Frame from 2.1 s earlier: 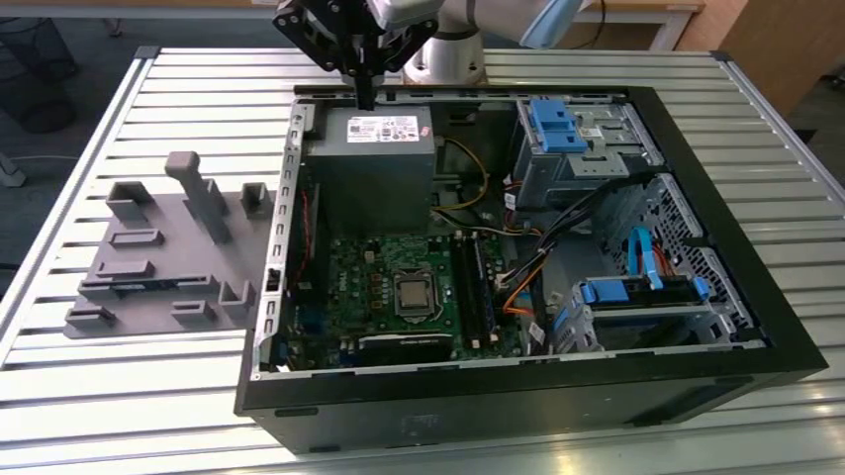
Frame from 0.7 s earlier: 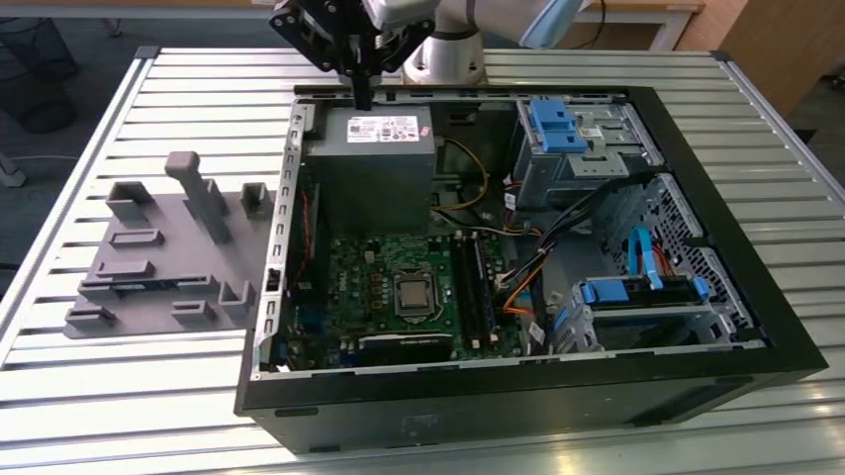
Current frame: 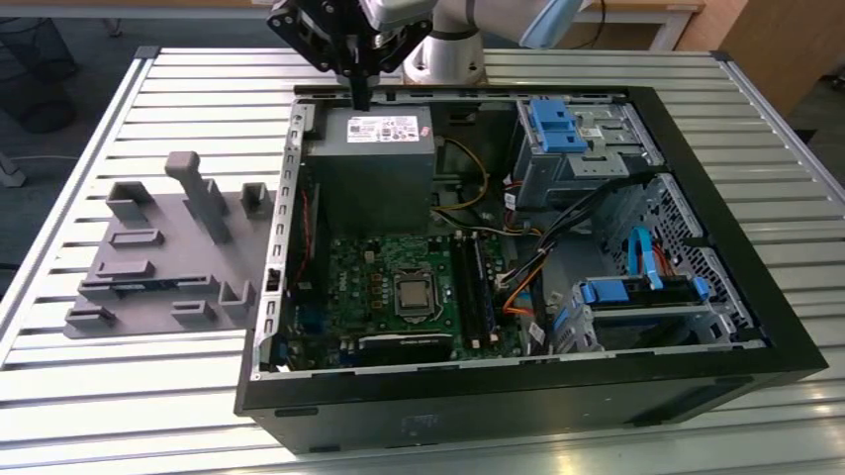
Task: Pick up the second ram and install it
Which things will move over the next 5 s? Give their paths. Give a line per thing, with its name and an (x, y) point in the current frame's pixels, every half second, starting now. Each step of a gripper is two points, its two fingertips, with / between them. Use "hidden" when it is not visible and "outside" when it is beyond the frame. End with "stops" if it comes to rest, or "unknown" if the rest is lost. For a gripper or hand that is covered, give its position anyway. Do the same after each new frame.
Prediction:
gripper: (364, 110)/(363, 110) (362, 110)/(362, 110) (361, 110)/(361, 110) (360, 110)/(359, 110) (359, 110)/(358, 110) (358, 110)/(357, 110) (355, 111)/(354, 111) (350, 111)/(349, 111) (346, 111)/(345, 111) stops

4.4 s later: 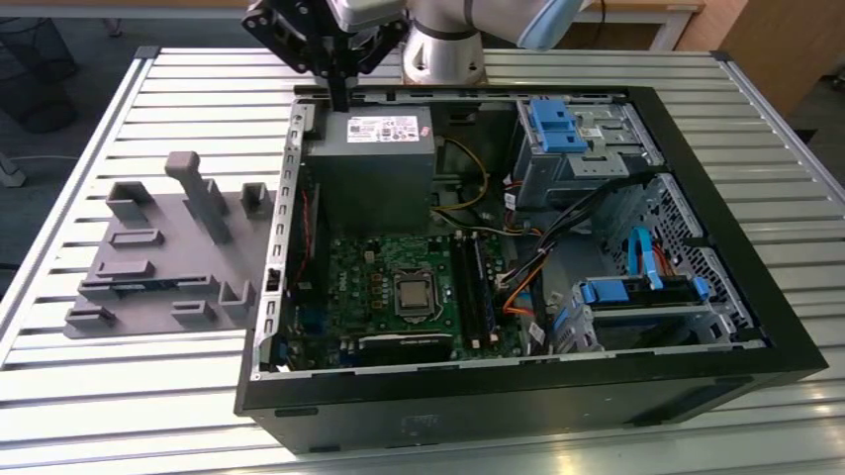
gripper: (344, 111)/(343, 111) (341, 111)/(340, 111) (337, 111)/(337, 111) (335, 112)/(334, 112) (333, 112)/(333, 112) (332, 112)/(332, 112) (330, 112)/(330, 112) (329, 112)/(328, 112) (326, 112)/(326, 112) (323, 113)/(322, 113) (319, 113)/(318, 113)

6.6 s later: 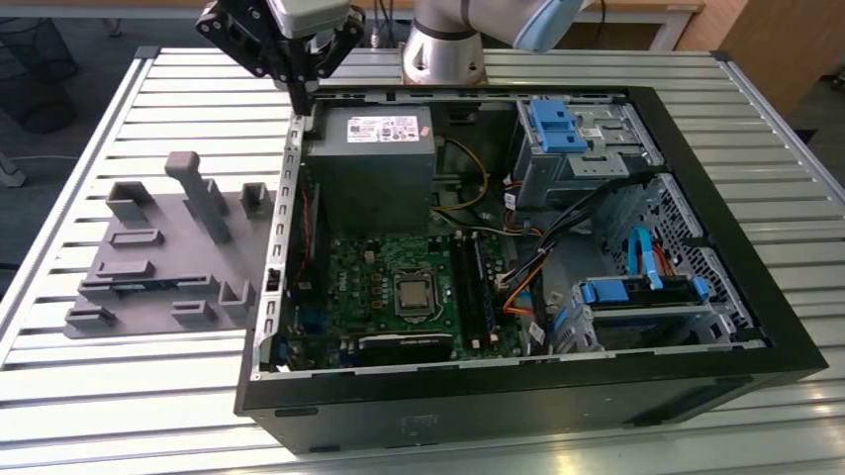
gripper: (306, 115)/(306, 115) (303, 115)/(302, 115) (299, 115)/(298, 115) (294, 116)/(293, 116) (289, 116)/(288, 116) (285, 117)/(284, 116) (281, 117)/(280, 117) (277, 117)/(276, 117) (272, 118)/(272, 118) (267, 118)/(266, 118) (262, 118)/(262, 118)

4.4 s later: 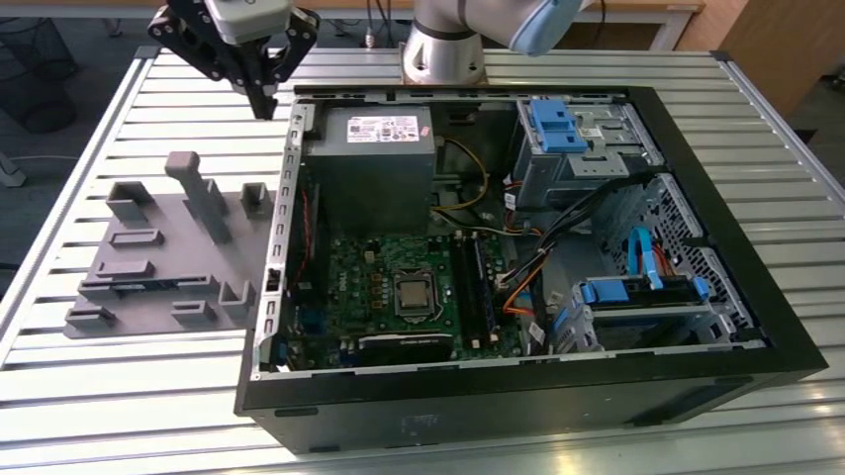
gripper: (268, 118)/(267, 118) (263, 118)/(263, 118) (258, 119)/(257, 119) (254, 119)/(253, 119) (250, 119)/(249, 119) (246, 120)/(246, 120) (243, 120)/(242, 120) (239, 120)/(239, 120) (236, 121)/(235, 121) (233, 121)/(232, 121) (227, 121)/(226, 121)

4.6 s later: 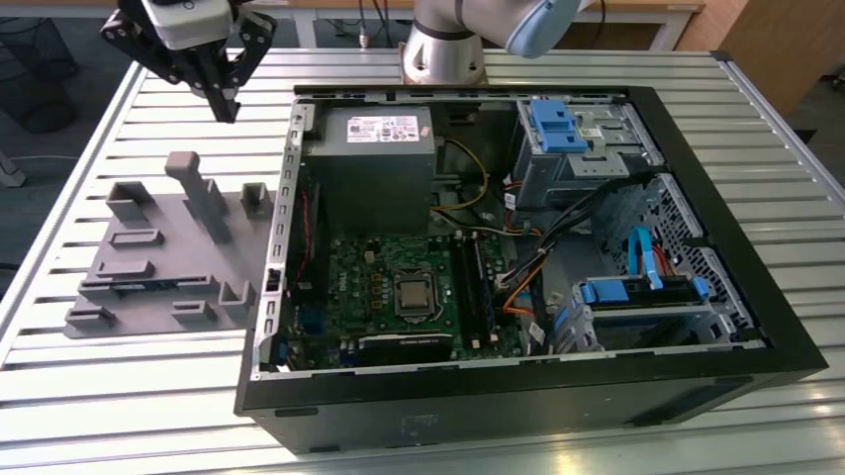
gripper: (232, 121)/(231, 121) (225, 121)/(225, 121) (219, 121)/(218, 121) (210, 122)/(210, 122) (202, 122)/(202, 122) (197, 124)/(196, 124) (191, 127)/(191, 127) (186, 129)/(185, 129) (178, 131)/(177, 131) (168, 132)/(167, 132) (162, 134)/(161, 134)

